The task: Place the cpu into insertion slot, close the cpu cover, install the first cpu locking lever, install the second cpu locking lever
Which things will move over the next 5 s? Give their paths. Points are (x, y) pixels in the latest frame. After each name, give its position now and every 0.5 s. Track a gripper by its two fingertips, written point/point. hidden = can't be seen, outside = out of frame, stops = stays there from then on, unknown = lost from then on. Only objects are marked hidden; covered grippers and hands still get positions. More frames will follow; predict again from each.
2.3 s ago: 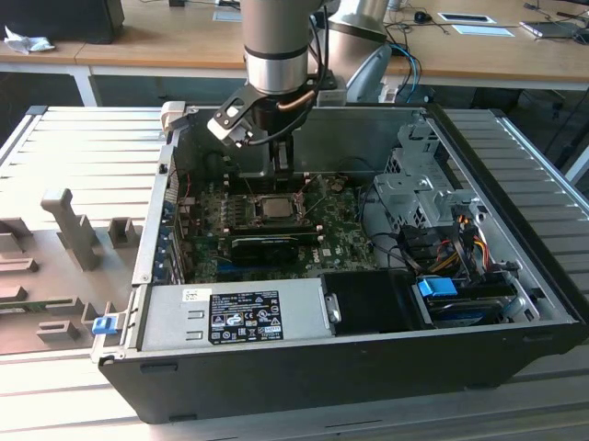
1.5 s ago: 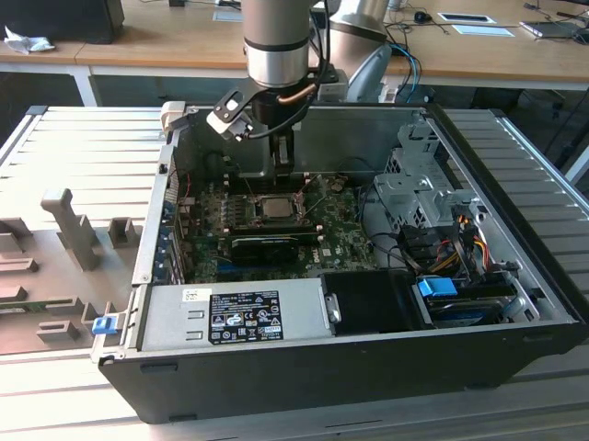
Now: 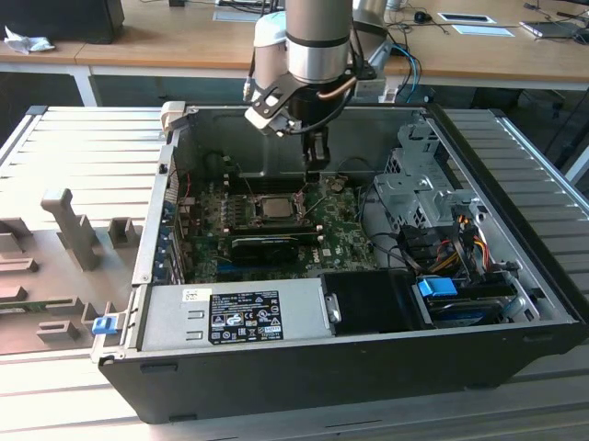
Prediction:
metal CPU socket cover: (313, 195) (313, 195) (313, 195) (313, 195) (311, 194) (303, 196) (292, 201) (281, 205) stops
gripper: (310, 182)/(310, 182) (320, 181)/(320, 181) (333, 181)/(333, 181) (339, 184)/(339, 184) (334, 187)/(334, 187) (324, 188)/(324, 188) (303, 193)/(303, 192) (295, 196)/(295, 196) (288, 196)/(288, 196) (284, 196)/(284, 196) (283, 196)/(283, 196)

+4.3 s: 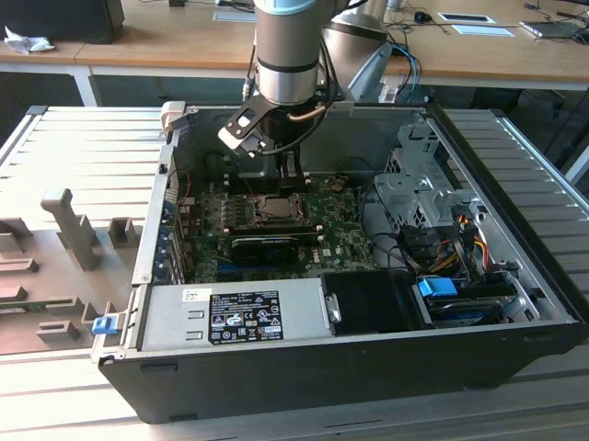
gripper: (286, 196)/(286, 196) (283, 196)/(283, 196) (283, 195)/(283, 195) (283, 193)/(283, 193) (283, 190)/(283, 190) (284, 178)/(284, 178) (285, 171)/(285, 170) stops

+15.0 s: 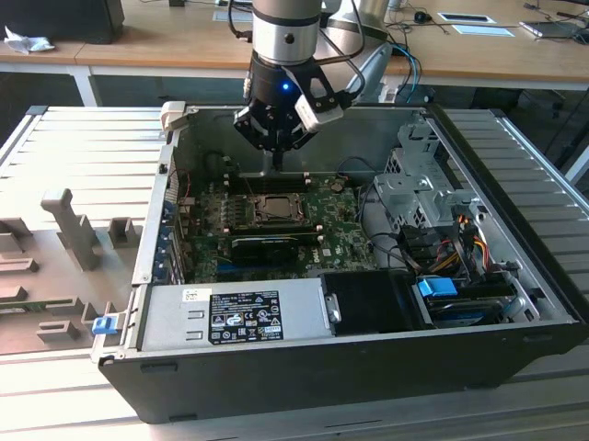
thin metal CPU locking lever: (246, 180) (246, 180) (246, 180) (246, 180) (246, 180) (246, 180) (246, 180) (246, 180) (253, 181) (270, 186) (273, 186)
gripper: (277, 169)/(276, 169) (276, 170)/(276, 170) (268, 171)/(268, 171) (258, 172)/(258, 172) (253, 173)/(252, 173) (241, 173)/(241, 173) (232, 177)/(232, 177) (232, 173)/(232, 173) (238, 173)/(237, 173) (252, 174)/(251, 174) (265, 176)/(265, 176)

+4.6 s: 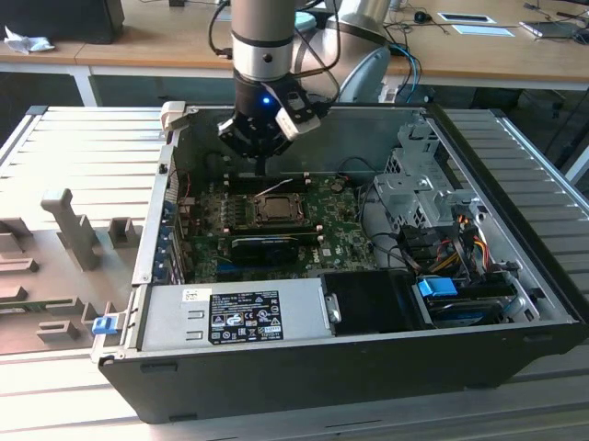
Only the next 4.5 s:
gripper: (255, 174)/(255, 174) (266, 176)/(265, 176) (268, 177)/(267, 177) (268, 179)/(267, 179) (269, 179)/(269, 179) (272, 182)/(271, 182) (276, 182)/(275, 182) (280, 183)/(280, 184) (283, 186)/(283, 186) (286, 189)/(285, 189)

